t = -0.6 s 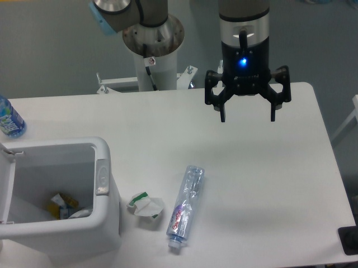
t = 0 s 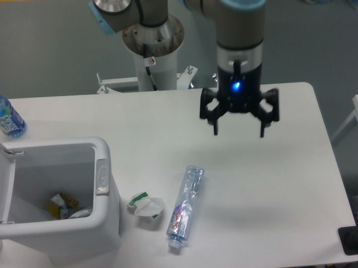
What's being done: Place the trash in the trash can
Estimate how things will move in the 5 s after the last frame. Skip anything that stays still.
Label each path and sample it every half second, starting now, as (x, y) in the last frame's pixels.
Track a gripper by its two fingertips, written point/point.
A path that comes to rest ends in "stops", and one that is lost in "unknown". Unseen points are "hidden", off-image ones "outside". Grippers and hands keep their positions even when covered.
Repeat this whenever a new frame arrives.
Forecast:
crumpled white and green wrapper: (146, 205) (146, 205) (146, 205) (146, 205) (143, 207) (147, 210) (165, 217) (173, 222) (121, 205) (70, 188) (73, 196)
gripper: (258, 132)/(216, 130) (218, 163)/(183, 153) (183, 202)/(161, 178) (162, 216)/(144, 191) (157, 226)/(141, 201) (149, 210)/(149, 210) (169, 206)/(169, 206) (191, 215)/(191, 215) (133, 176)/(133, 176) (57, 157)/(56, 156) (69, 165)/(28, 142)

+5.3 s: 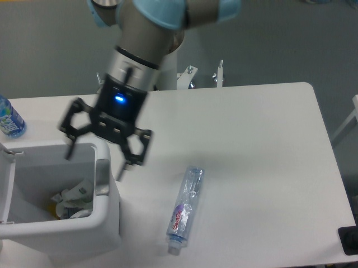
clear empty plastic bottle: (186, 206) (186, 206) (186, 206) (186, 206) (186, 206) (186, 206) (182, 206) (192, 207) (202, 198) (152, 192) (94, 187)
gripper: (114, 172)/(69, 153) (191, 212)/(150, 201) (212, 233)/(176, 228) (191, 249)/(158, 242) (187, 250)/(156, 243) (183, 249)/(160, 244) (173, 248)/(170, 248) (191, 252)/(189, 251) (227, 242)/(224, 243) (146, 216)/(141, 216) (48, 209)/(44, 209)

